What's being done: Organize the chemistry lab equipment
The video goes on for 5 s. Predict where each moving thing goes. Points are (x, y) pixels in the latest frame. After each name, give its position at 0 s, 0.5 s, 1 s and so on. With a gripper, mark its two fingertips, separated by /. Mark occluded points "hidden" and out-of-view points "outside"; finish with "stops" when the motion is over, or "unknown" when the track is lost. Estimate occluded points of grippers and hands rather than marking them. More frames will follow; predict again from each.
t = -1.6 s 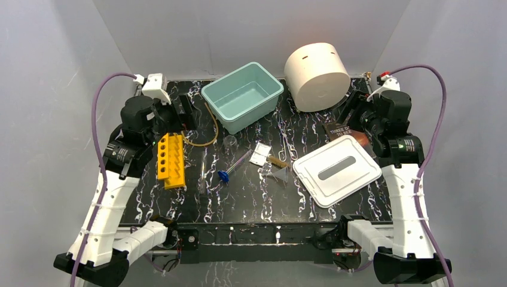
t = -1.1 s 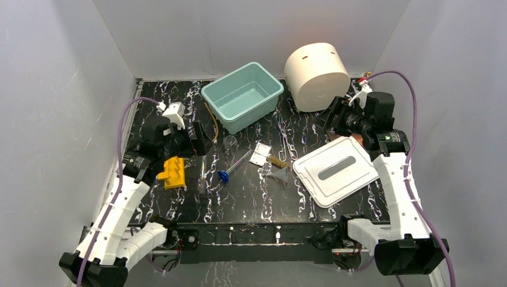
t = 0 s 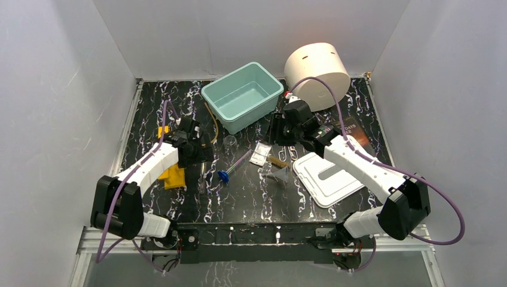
clear glass test tube: (204, 170) (204, 170) (204, 170) (204, 170) (209, 162) (219, 151) (221, 149) (222, 148) (221, 147) (219, 144) (219, 142)
robot's left gripper: (191, 165)/(211, 160) (198, 166)/(210, 164) (202, 165)/(207, 164) (202, 164)/(206, 163) (205, 150)/(209, 148) (214, 140)/(218, 138) (217, 139)/(221, 137) (218, 139)/(221, 137) (205, 137)/(218, 125) (211, 133)/(219, 123) (215, 133)/(219, 128)
robot's right gripper: (264, 139)/(275, 139) (260, 138)/(271, 138) (256, 141)/(267, 142) (252, 141)/(264, 141) (238, 151)/(249, 151) (220, 152)/(231, 151) (217, 156)/(225, 156) (218, 154)/(220, 155) (220, 158)/(222, 158) (224, 158)/(225, 156) (224, 156)/(225, 155)

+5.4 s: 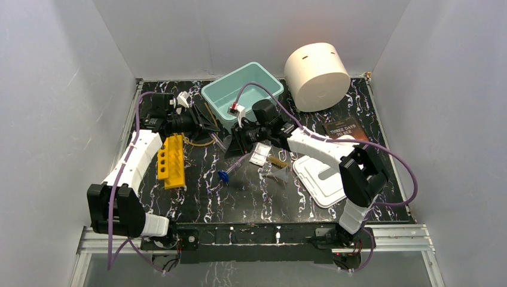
clear glass test tube: (219, 142) (219, 142) (219, 142) (216, 140) (195, 133) (175, 127) hidden hidden hidden hidden hidden
robot's left gripper: (216, 133)/(219, 129) (215, 137)/(220, 132) (215, 137)/(219, 133) (216, 137)/(219, 134) (212, 138)/(215, 136) (177, 124)/(181, 122) (153, 110)/(158, 108) (144, 111)/(149, 109) (148, 116)/(152, 114) (145, 117)/(149, 115) (148, 120)/(152, 118)
robot's right gripper: (224, 155)/(226, 154) (227, 154)/(228, 153) (225, 155)/(227, 154) (225, 155)/(227, 154) (224, 155)/(230, 150) (232, 137)/(241, 131) (234, 140)/(242, 135) (235, 142)/(243, 137) (235, 142)/(243, 137) (241, 153)/(249, 149) (244, 153)/(252, 148)

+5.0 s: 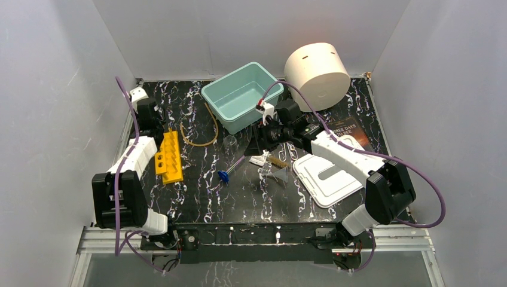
graduated cylinder with blue base: (235, 165) (235, 165) (235, 165) (235, 165) (235, 165) (235, 165) (235, 165) (235, 165) (235, 164) (237, 158) (242, 143)
robot's left gripper: (148, 120)/(152, 118) (147, 119)/(151, 117) (146, 122)/(151, 120) (136, 124)/(155, 113) (127, 110)/(150, 95) (182, 109)/(205, 103) (216, 147)/(229, 148) (225, 166)/(236, 167) (227, 170)/(233, 172) (232, 167)/(235, 169) (240, 144)/(243, 145)
robot's right gripper: (244, 153)/(253, 149) (245, 153)/(254, 149) (247, 155)/(256, 151) (250, 155)/(259, 152) (251, 149)/(262, 145) (255, 140)/(267, 138) (266, 144)/(280, 146) (270, 151)/(283, 156) (272, 152)/(285, 157) (270, 150)/(282, 155) (257, 128)/(269, 133)

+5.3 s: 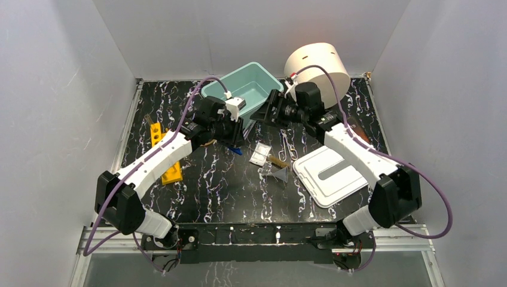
graduated cylinder with blue base: (244, 136) (245, 129) (244, 119) (241, 100) (234, 89) (233, 98) (235, 101) stops
robot's left gripper: (241, 142)/(245, 144) (241, 134)/(245, 136) (239, 125)/(243, 126) (210, 97)/(231, 96) (194, 108)/(217, 106) (188, 120)/(211, 116) (187, 123)/(210, 118) (187, 123)/(210, 118) (190, 124)/(212, 119) (175, 128)/(197, 118) (163, 122)/(186, 107)
robot's right gripper: (251, 116)/(263, 122) (248, 113)/(255, 118) (245, 106)/(248, 108) (249, 79)/(252, 82) (236, 77)/(238, 79) (237, 91)/(240, 93) (236, 91)/(242, 95) (238, 89)/(249, 93) (235, 74)/(247, 75) (228, 109)/(247, 104) (227, 151)/(246, 144)

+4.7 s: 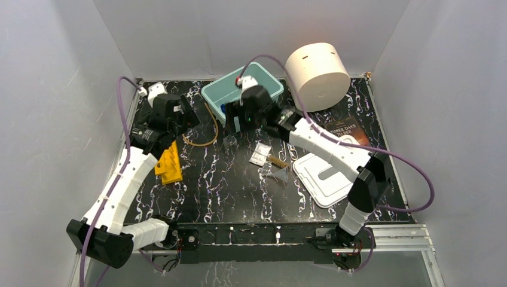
small clear beaker: (230, 143) hidden hidden hidden hidden hidden hidden (252, 121) (250, 119) (247, 116) (245, 112)
robot's left gripper: (171, 128)/(193, 116) (163, 122)/(187, 108) (165, 126)/(189, 112) (162, 127)/(186, 113) (162, 127)/(187, 113) (163, 127)/(188, 113) (165, 129)/(188, 114) (186, 135)/(206, 120) (223, 128)/(232, 119) (237, 115)/(240, 111) (240, 111)/(241, 109)
robot's right gripper: (228, 125)/(247, 119) (227, 152)/(245, 145) (220, 146)/(238, 139) (222, 145)/(236, 139) (220, 145)/(233, 140) (220, 146)/(231, 141) (218, 147)/(229, 141) (233, 135)/(244, 133) (251, 110)/(257, 115) (247, 104)/(250, 111) (245, 104)/(248, 111)

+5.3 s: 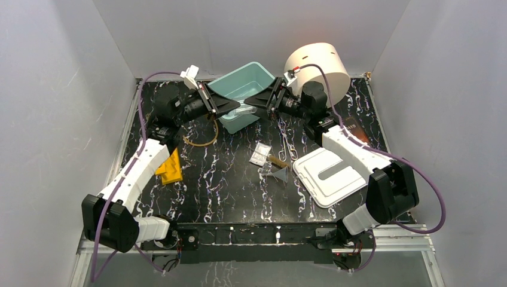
small clear beaker: (244, 109) (229, 97) (219, 93) hidden hidden (236, 111) stops
robot's left gripper: (239, 103)/(239, 103) (226, 87)/(227, 86) (228, 97)/(230, 97) (234, 110)/(236, 110) (232, 116)/(238, 116) (235, 104)/(243, 104) (223, 89)/(241, 87) (212, 119)/(231, 114) (204, 127)/(224, 120) stops
robot's right gripper: (245, 100)/(250, 110) (260, 89)/(271, 97) (273, 91)/(289, 93) (272, 97)/(288, 100) (272, 100)/(288, 102) (272, 103)/(288, 105) (263, 122)/(281, 121) (265, 152)/(277, 146) (264, 160)/(270, 156) (264, 160)/(270, 154) (264, 157)/(265, 155)

